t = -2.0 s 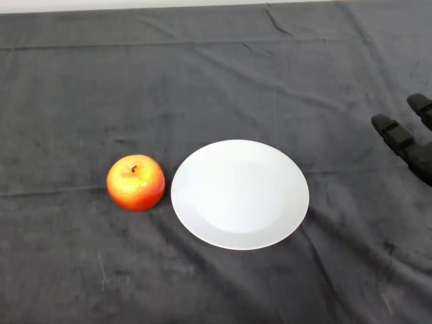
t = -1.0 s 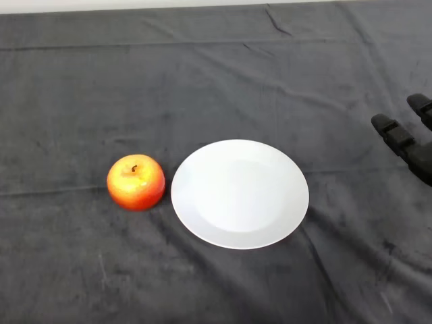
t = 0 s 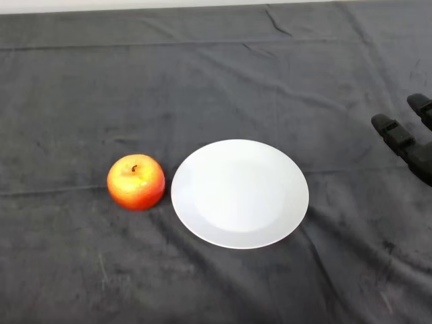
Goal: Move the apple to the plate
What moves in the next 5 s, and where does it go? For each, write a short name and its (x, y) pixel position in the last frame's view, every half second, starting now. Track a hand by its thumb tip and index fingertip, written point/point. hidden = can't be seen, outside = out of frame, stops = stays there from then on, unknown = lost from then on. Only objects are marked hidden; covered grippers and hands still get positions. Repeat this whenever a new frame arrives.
red and yellow apple: (136, 183) (136, 183) (133, 185) (133, 185) (133, 185) (132, 185) (130, 185) (132, 184) (136, 182) (147, 130) (191, 138)
left robot hand: outside outside outside (19, 197)/(0, 88) (66, 213)/(1, 96) (107, 232)/(61, 120) (135, 229)/(97, 116) (165, 232)/(136, 119) (167, 205)/(173, 163) (182, 158)/(188, 113) (223, 169)/(232, 126)

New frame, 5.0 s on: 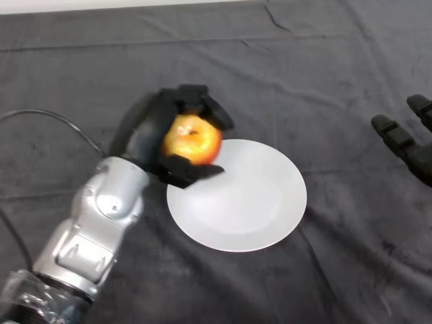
red and yellow apple: (191, 138) (219, 184) (228, 192) (225, 193) (224, 194) (224, 194) (226, 194) (227, 191) (229, 188) (228, 186) (227, 192)
left robot hand: (223, 169)/(232, 126) (246, 215)/(259, 174) (254, 223)/(269, 184) (253, 234)/(255, 113) (187, 187)/(164, 61) (84, 135)/(0, 27) outside outside outside outside outside

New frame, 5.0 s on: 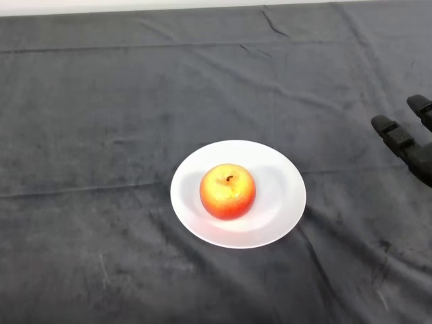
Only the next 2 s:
red and yellow apple: (227, 192) (225, 203) (226, 201) stops

